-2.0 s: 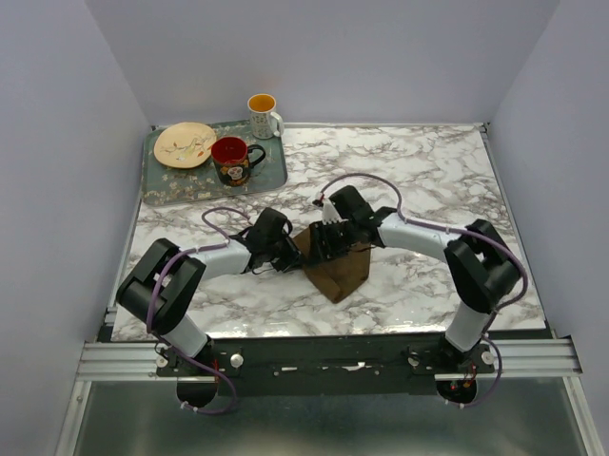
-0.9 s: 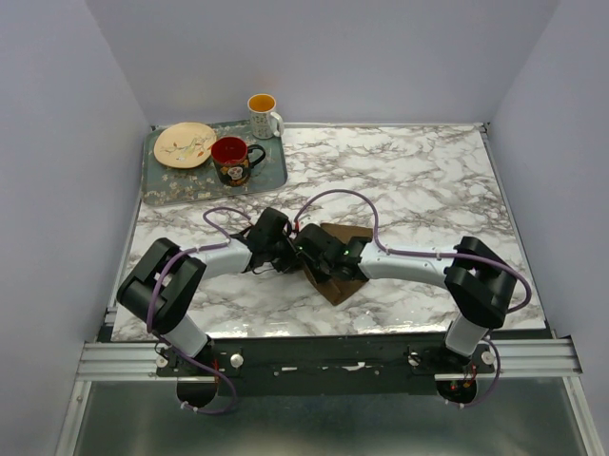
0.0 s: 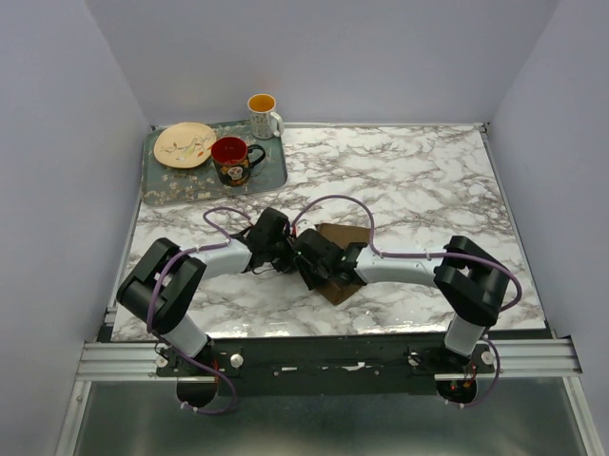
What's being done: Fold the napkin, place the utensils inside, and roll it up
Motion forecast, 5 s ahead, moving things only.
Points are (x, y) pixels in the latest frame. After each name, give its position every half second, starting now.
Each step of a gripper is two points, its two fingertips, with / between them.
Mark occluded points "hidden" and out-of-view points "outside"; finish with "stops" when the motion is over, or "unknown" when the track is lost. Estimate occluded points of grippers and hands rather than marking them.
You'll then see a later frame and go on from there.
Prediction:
robot's left gripper: (304, 265)/(307, 263) (304, 265)/(307, 263) (303, 264)/(306, 262) (284, 263)/(300, 252) (272, 261)/(292, 250) (288, 273)/(307, 262) (290, 271)/(308, 260) (310, 229)/(310, 229) (313, 246)/(313, 246) (310, 245)/(310, 245) (305, 245)/(306, 245)
robot's right gripper: (305, 280)/(317, 272) (307, 276)/(318, 269) (312, 271)/(315, 269) (309, 270)/(314, 268) (313, 264)/(315, 264) (313, 278)/(314, 279) (316, 275)/(318, 276) (317, 277)/(320, 277) stops

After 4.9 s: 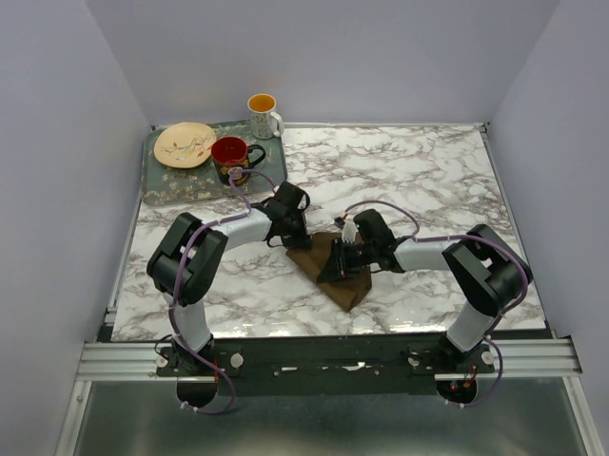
robot's left gripper: (309, 245)/(309, 245) (288, 226)/(305, 223) (291, 270)/(306, 262) (302, 274)/(313, 267) (310, 271)/(313, 269) (310, 271)/(313, 268) (310, 271)/(312, 269) (309, 271)/(312, 269) (309, 270)/(312, 268) (286, 271)/(308, 257) (283, 273)/(304, 260)

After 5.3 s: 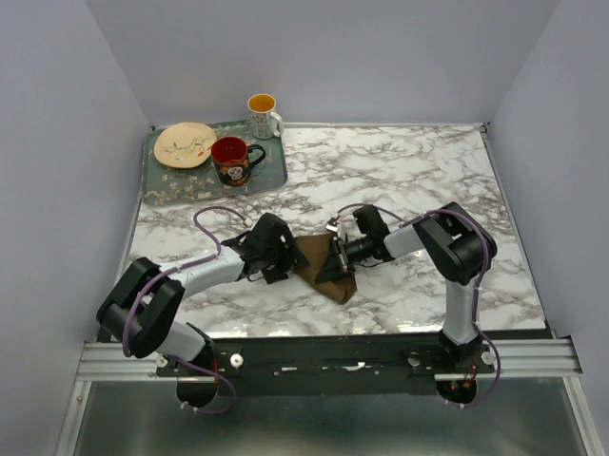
robot's left gripper: (288, 275)/(308, 263) (302, 267)/(307, 263) (302, 268)/(307, 264) (302, 268)/(307, 265) (302, 268)/(307, 265) (302, 268)/(307, 265) (302, 268)/(307, 265) (302, 268)/(307, 265) (302, 268)/(306, 265) (302, 267)/(306, 264) (292, 269)/(303, 260)
robot's right gripper: (317, 283)/(318, 283) (319, 282)/(321, 282) (300, 276)/(314, 266) (304, 267)/(318, 259) (318, 290)/(333, 279) (312, 292)/(323, 281) (309, 290)/(321, 277) (307, 287)/(318, 275) (309, 289)/(320, 279) (315, 283)/(321, 278) (314, 283)/(321, 279)

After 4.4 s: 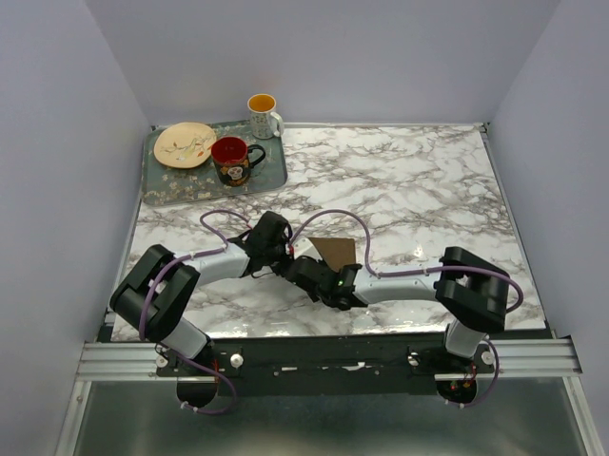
robot's left gripper: (302, 268)/(306, 264) (297, 269)/(305, 263) (285, 258)/(301, 249) (290, 267)/(305, 258) (293, 276)/(310, 266) (302, 276)/(314, 268) (307, 271)/(309, 269) (306, 272)/(309, 270) (305, 272)/(308, 270) (305, 271)/(307, 269) (285, 272)/(302, 262)

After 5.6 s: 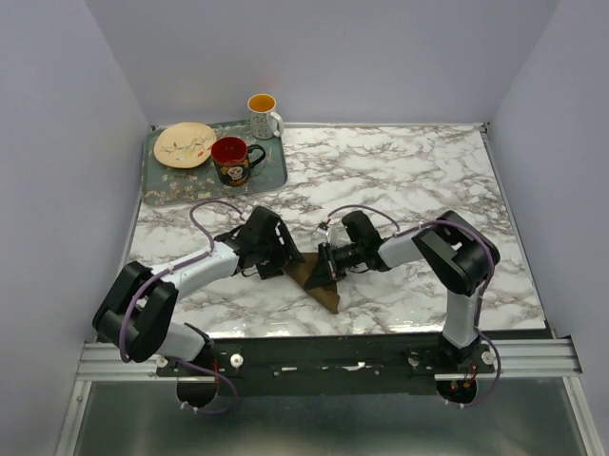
robot's left gripper: (284, 271)/(304, 260) (291, 276)/(306, 267) (296, 273)/(304, 268) (297, 273)/(304, 268) (297, 272)/(303, 268) (295, 273)/(304, 267) (280, 272)/(296, 258) (284, 277)/(302, 264) (292, 272)/(303, 264) stops
robot's right gripper: (307, 288)/(308, 288) (309, 287)/(310, 288) (313, 282)/(320, 282) (304, 287)/(319, 276) (304, 287)/(317, 277) (306, 285)/(315, 278) (307, 280)/(312, 277) (308, 279)/(310, 279) (309, 281)/(314, 281) (298, 286)/(310, 277) (303, 277)/(315, 269)

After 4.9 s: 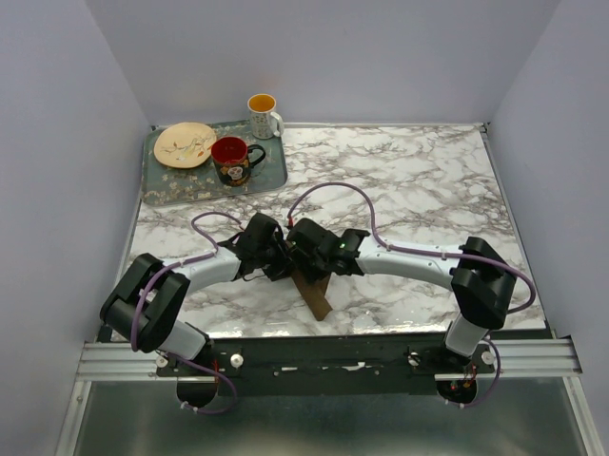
robot's left gripper: (293, 272)/(302, 265) (293, 272)/(302, 265) (293, 272)/(302, 265) (293, 272)/(302, 265) (294, 273)/(303, 265) (280, 271)/(296, 258) (279, 276)/(298, 262) (293, 272)/(307, 262) (300, 269)/(303, 267) stops
robot's right gripper: (305, 276)/(320, 265) (296, 279)/(305, 273) (297, 286)/(308, 279) (295, 288)/(309, 279) (299, 286)/(310, 279) (305, 282)/(307, 281) (308, 280)/(309, 280) (312, 283)/(314, 283) (313, 276)/(323, 271) (303, 282)/(314, 274) (303, 286)/(316, 277)

